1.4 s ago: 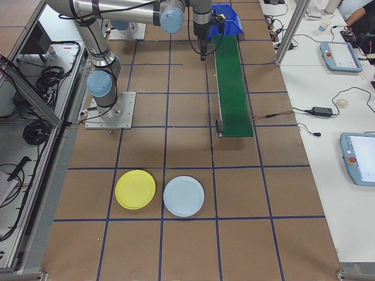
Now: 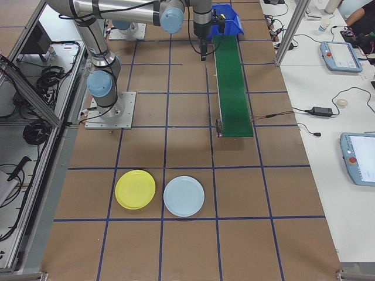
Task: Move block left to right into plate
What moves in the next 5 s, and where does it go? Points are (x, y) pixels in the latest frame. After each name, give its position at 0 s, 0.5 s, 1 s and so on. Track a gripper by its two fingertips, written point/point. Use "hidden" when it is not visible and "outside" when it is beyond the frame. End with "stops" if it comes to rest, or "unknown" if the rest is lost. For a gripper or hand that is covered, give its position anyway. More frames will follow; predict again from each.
robot's left gripper: outside outside/(211, 6) (210, 10)/(212, 17) (207, 21)/(208, 24) (209, 20)/(209, 22) (216, 7)/(216, 10) (222, 3)/(223, 5) (227, 17)/(228, 20) (228, 24)/(230, 31) (226, 25)/(228, 32) (225, 7)/(227, 15)
robot's right gripper: (202, 48)/(204, 60) (202, 48)/(204, 60) (202, 48)/(204, 60) (202, 48)/(203, 60) (201, 49)/(203, 61) (201, 48)/(203, 61) (200, 48)/(202, 61) (200, 49)/(201, 62) (201, 50)/(203, 63) (215, 59)/(217, 71) (225, 65)/(226, 78)

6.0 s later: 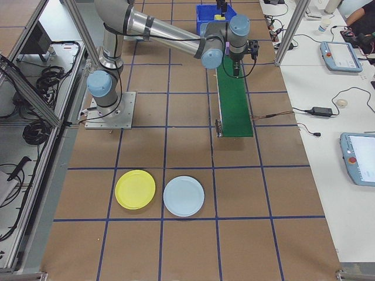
purple block: hidden hidden hidden hidden hidden hidden (234, 72) (234, 76) (235, 79) (235, 83) (237, 93)
yellow block: (220, 19) (220, 19) (221, 17) (222, 13) (223, 10) (223, 19) (224, 30) (224, 35) (224, 38) (224, 41) (225, 45)
robot's left gripper: (219, 11)/(223, 19) (219, 15)/(222, 22) (221, 19)/(222, 22) (223, 15)/(224, 17) (223, 7)/(224, 9) (222, 14)/(223, 17) (224, 25)/(225, 31) (224, 25)/(225, 34) (221, 8)/(222, 17) outside outside
robot's right gripper: (236, 60)/(236, 75) (234, 62)/(234, 77) (233, 64)/(233, 79) (233, 66)/(233, 81) (233, 66)/(233, 81) (233, 66)/(233, 81) (234, 66)/(233, 81) (233, 66)/(233, 81) (233, 71)/(232, 85) (232, 74)/(232, 87) (234, 87)/(234, 89)

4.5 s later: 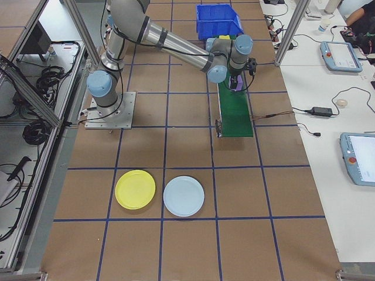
purple block: (236, 83) (237, 94) (239, 105) (215, 142) (194, 171) (188, 181) (182, 190) stops
yellow block: (224, 42) (225, 45) (225, 48) (226, 52) (226, 56) (227, 60) (227, 63) (228, 66) (228, 68) hidden hidden
robot's right gripper: (232, 74)/(232, 87) (234, 87)/(234, 90) (237, 104)/(237, 106) (214, 145)/(215, 147) (184, 176)/(185, 178) (176, 182)/(181, 200) (181, 182)/(186, 200) (188, 163)/(192, 180) (215, 123)/(217, 139) (226, 92)/(226, 107) (229, 79)/(228, 95)

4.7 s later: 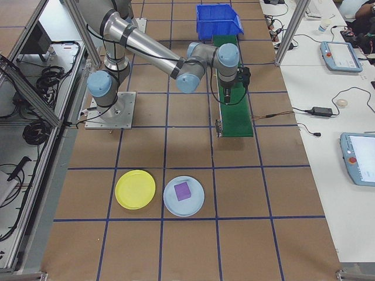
yellow block: hidden hidden (230, 86) (230, 89) (231, 94) (232, 98) (232, 101) (217, 120) (194, 146) (174, 161) (155, 171)
robot's right gripper: (227, 86)/(227, 102) (231, 78)/(230, 94) (234, 83)/(234, 98) (237, 84)/(237, 99) (237, 85)/(237, 100) (234, 93)/(233, 102) (230, 106)/(230, 109) (223, 114)/(224, 117) (194, 149)/(194, 151) (167, 167)/(167, 169) (145, 176)/(145, 179)

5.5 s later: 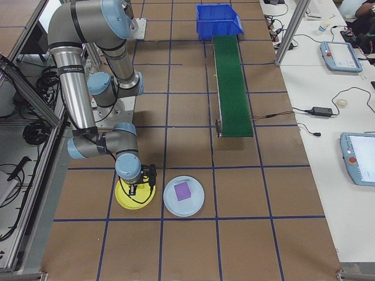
robot's right gripper: (135, 173)/(134, 192) (136, 172)/(135, 192) (160, 159)/(161, 177) (196, 118)/(200, 134) (203, 83)/(204, 97) (201, 58)/(202, 70) (193, 43)/(193, 55) (193, 41)/(194, 53) (195, 41)/(195, 53) (196, 40)/(196, 52) (197, 38)/(197, 50)

